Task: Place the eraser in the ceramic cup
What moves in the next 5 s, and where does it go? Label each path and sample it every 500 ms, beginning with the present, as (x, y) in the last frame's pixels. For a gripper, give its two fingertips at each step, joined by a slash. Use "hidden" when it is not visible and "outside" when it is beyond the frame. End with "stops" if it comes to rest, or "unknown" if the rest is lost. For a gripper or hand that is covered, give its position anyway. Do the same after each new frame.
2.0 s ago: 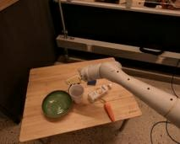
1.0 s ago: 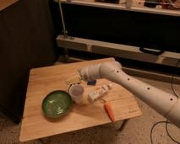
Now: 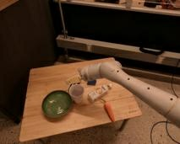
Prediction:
robot's right gripper: (77, 71)/(67, 82) (79, 67)/(69, 75) (80, 67)/(68, 76) (78, 75)/(66, 84) (77, 77)/(64, 86) (79, 75)/(67, 83) (81, 75)/(69, 82) (81, 75)/(69, 82) (79, 78)/(70, 83) (75, 80)/(74, 80) (74, 77)/(73, 78)

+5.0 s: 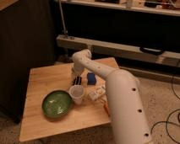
black whiteboard eraser: (77, 84) (73, 78) (75, 73) (75, 73) (75, 73) (75, 73) (75, 73) (75, 73) (75, 72) (76, 68) (77, 65)
robot's right gripper: (74, 77)/(73, 78) (71, 65)/(71, 65) (71, 62)/(70, 62) (75, 63)/(70, 66) (79, 64)/(67, 72) (78, 64)/(65, 70) (77, 65)/(64, 71) (77, 71)/(68, 75) (74, 72)/(72, 73) (75, 65)/(74, 65) (80, 63)/(80, 63)

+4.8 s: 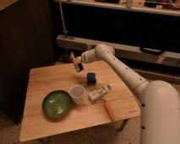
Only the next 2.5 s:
black whiteboard eraser: (76, 62) (77, 69) (77, 75) (76, 79) (75, 80) (76, 81)
robot's right gripper: (77, 61)/(77, 61) (79, 69)/(79, 70) (77, 77)/(77, 77) (76, 78)/(74, 83) (79, 75)/(73, 89) (79, 75)/(73, 89)

